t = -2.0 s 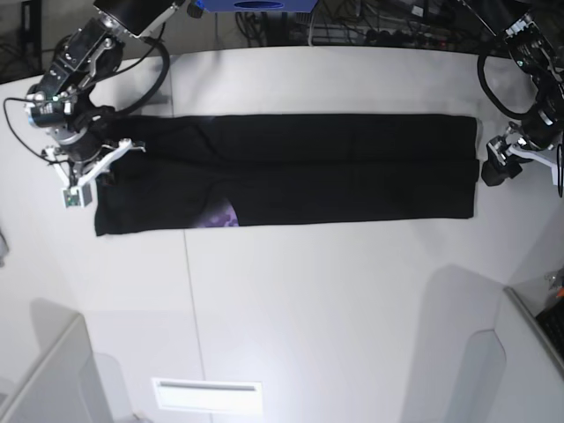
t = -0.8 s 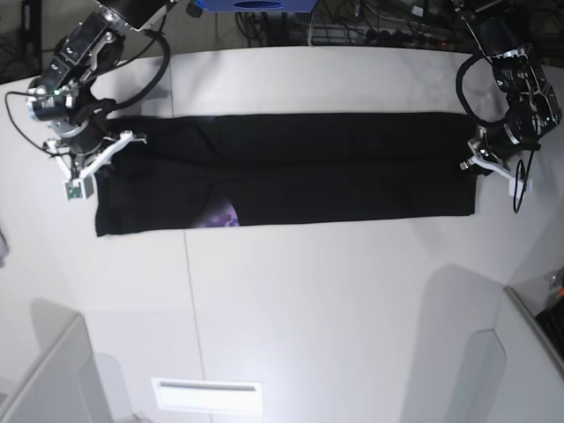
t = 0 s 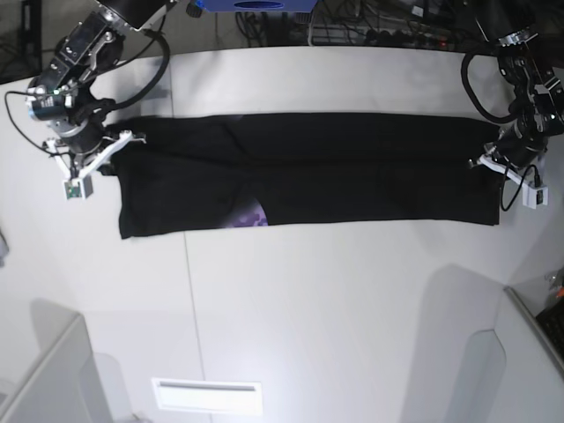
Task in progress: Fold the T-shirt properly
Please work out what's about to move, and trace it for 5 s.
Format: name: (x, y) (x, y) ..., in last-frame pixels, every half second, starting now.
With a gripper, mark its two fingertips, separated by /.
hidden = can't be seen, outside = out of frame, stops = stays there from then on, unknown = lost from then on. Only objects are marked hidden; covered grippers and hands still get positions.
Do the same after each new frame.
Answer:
black T-shirt with orange and purple print: (304, 170) (288, 170) (275, 170) (265, 170) (258, 171) (254, 171) (247, 170) (241, 169) stops
robot's left gripper: (486, 186)/(484, 187) (439, 181)/(436, 181) (402, 185)/(399, 185) (360, 192)/(356, 192) (329, 190)/(326, 190) (303, 192)/(300, 192) (289, 191)/(286, 191) (283, 192)/(280, 192) (269, 192)/(266, 192) stops

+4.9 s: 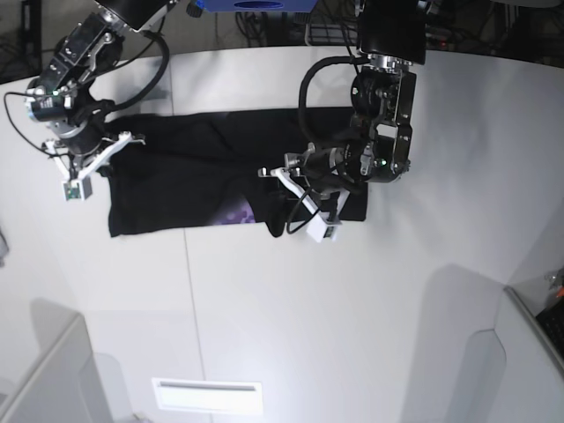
robot's left gripper: (270, 191)/(267, 191) (269, 187)/(258, 186) (263, 194)/(241, 194) (244, 205)/(240, 205) (468, 169)/(468, 169) (440, 141)/(440, 141) (413, 148)/(413, 148) (399, 155)/(398, 155) (389, 158)/(389, 158) (360, 162)/(360, 162) (342, 161)/(342, 161)
robot's right gripper: (111, 181)/(110, 181) (111, 180)/(110, 180) (111, 179)/(111, 179) (110, 183)/(110, 183) (135, 208)/(106, 205) (119, 197)/(96, 188) (126, 201)/(108, 191) (128, 185)/(109, 176) (143, 186)/(130, 181) (136, 183)/(134, 183) (139, 183)/(137, 183)

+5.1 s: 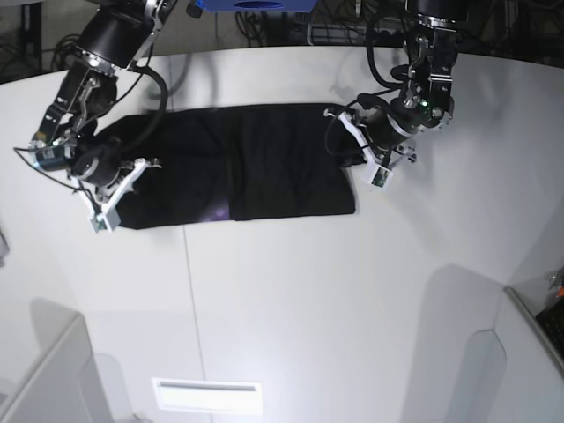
black T-shirt with orange and purple print: (233, 164) (248, 166) (267, 167) (283, 167) stops
robot's left gripper: (338, 160)/(338, 160) (338, 159)/(338, 159) (338, 159)/(338, 159) (338, 159)/(338, 159) (339, 159)/(339, 159) (340, 152)/(340, 152) (413, 143)/(413, 143) (464, 124)/(464, 124) (468, 124)/(468, 124) (503, 120)/(503, 120) (502, 120)/(502, 120)
robot's right gripper: (143, 192)/(140, 193) (174, 202)/(171, 202) (218, 201)/(215, 201) (278, 194)/(274, 195) (282, 189)/(279, 191) (291, 183)/(288, 184) (292, 175)/(289, 176) (307, 182)/(297, 185) (315, 183)/(291, 188) (358, 180)/(336, 189) (372, 200)/(349, 215)

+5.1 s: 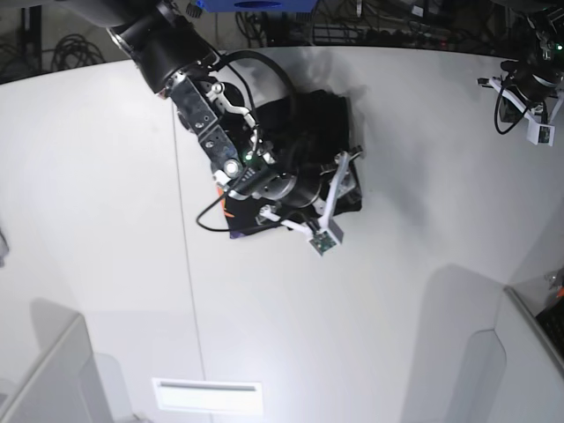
black T-shirt with orange and purple print: (285, 163) (285, 163) (284, 163) (284, 163) (284, 163) (284, 163) (284, 163) (284, 163) (284, 163) (282, 159) (289, 147)
robot's left gripper: (502, 120)/(502, 120) (475, 128)/(464, 125) (398, 151)/(361, 142) (379, 158)/(379, 158) (391, 182)/(391, 182) (381, 160)/(348, 167) (352, 165)/(324, 172) (343, 168)/(317, 175) (336, 165)/(326, 168) (331, 162)/(327, 162) (338, 162)/(333, 160)
robot's right gripper: (359, 203)/(335, 217) (270, 214)/(270, 214) (191, 200)/(191, 200) (173, 180)/(173, 180) (178, 174)/(178, 174) stops

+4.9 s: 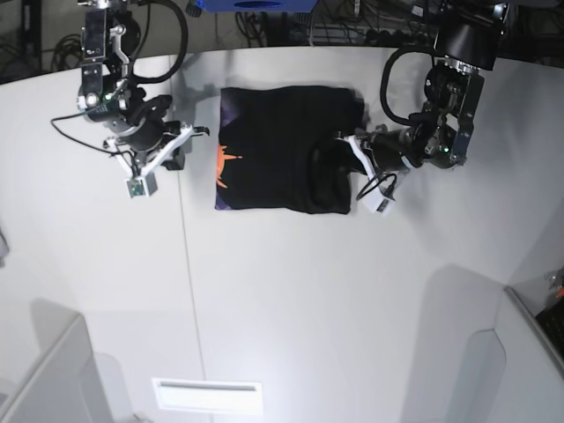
black T-shirt with orange and purple print: (289, 149) (292, 135) (285, 145) (279, 152) (280, 155) (275, 152) stops
robot's left gripper: (338, 162)/(333, 160) (334, 168)/(330, 164) (315, 191)/(312, 185) (298, 197)/(298, 191) (285, 198)/(286, 192) (271, 194)/(271, 187) (270, 191)/(270, 184) (269, 191)/(270, 185) (266, 224)/(271, 181) (262, 272)/(254, 224) (347, 199)/(347, 199)
robot's right gripper: (178, 174)/(178, 174) (169, 177)/(169, 177) (123, 164)/(123, 164) (112, 144)/(112, 144) (141, 129)/(141, 129) (146, 128)/(146, 128) (146, 124)/(146, 124) (146, 124)/(146, 124) (147, 123)/(147, 123) (147, 123)/(147, 123) (124, 110)/(124, 110)

